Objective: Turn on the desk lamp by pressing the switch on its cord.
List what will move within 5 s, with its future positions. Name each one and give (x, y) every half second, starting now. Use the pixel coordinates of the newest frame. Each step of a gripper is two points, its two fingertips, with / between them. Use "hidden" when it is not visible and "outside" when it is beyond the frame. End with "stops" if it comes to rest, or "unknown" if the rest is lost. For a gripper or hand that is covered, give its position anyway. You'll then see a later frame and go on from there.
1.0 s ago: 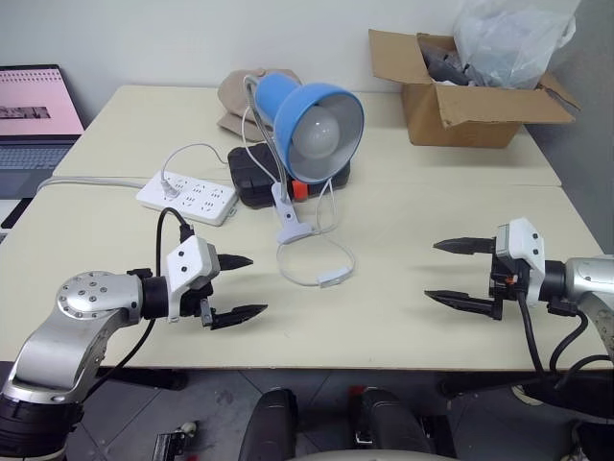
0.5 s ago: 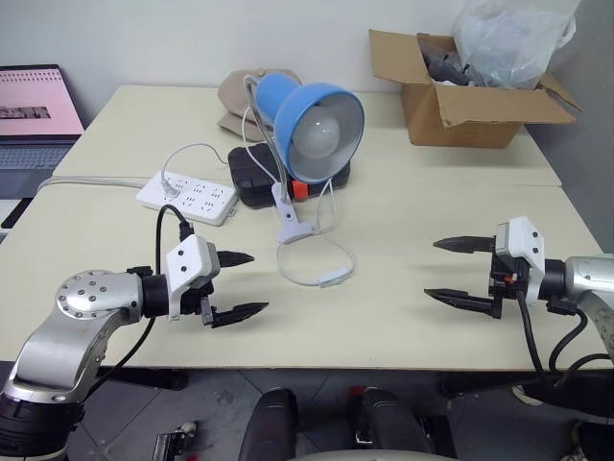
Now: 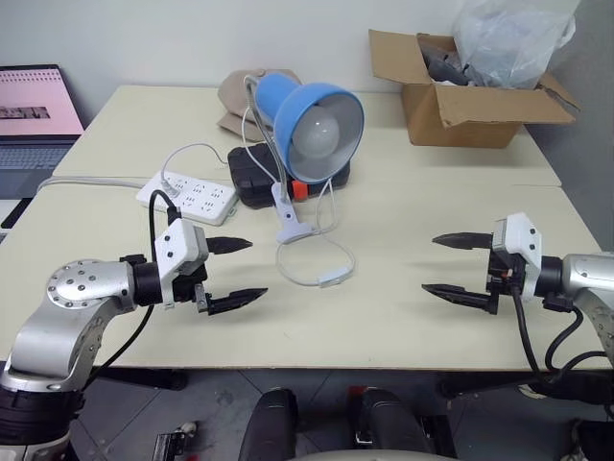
left gripper: (253, 244)/(268, 289) (268, 261)/(278, 306) (299, 261)/(309, 302) (320, 264)/(329, 303) (326, 273)/(331, 290) (324, 275)/(328, 286) (317, 269)/(321, 281) (316, 270)/(320, 282) stops
right gripper: (432, 240)/(421, 285) (428, 241)/(416, 284) (422, 250)/(408, 293) (418, 259)/(405, 303) (421, 257)/(407, 302) (416, 246)/(400, 289) (344, 255)/(336, 301) (325, 257)/(319, 301) (324, 259)/(320, 296) (326, 267)/(325, 284) (327, 273)/(326, 288)

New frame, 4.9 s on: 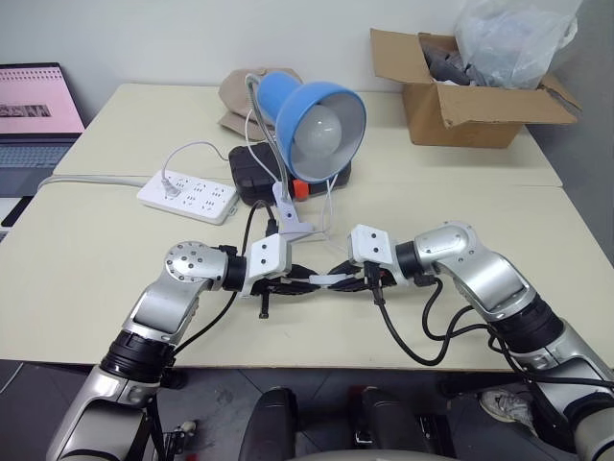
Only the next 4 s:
white lamp cord switch: (328, 279) (328, 277) (328, 275) (329, 275) (330, 275) (333, 271) (340, 265) (342, 270) (344, 273)
left gripper: (319, 275)/(321, 286) (319, 272)/(321, 284) (319, 270)/(321, 283) (319, 270)/(321, 282) (320, 271)/(323, 282) (323, 268)/(327, 280) (331, 262)/(336, 274) (321, 263)/(327, 294) (276, 258)/(287, 293)
right gripper: (327, 274)/(326, 287) (328, 268)/(327, 290) (329, 263)/(329, 293) (330, 267)/(330, 288) (330, 268)/(330, 283) (339, 250)/(337, 286) (387, 243)/(379, 288) (395, 241)/(385, 287) (405, 236)/(393, 283)

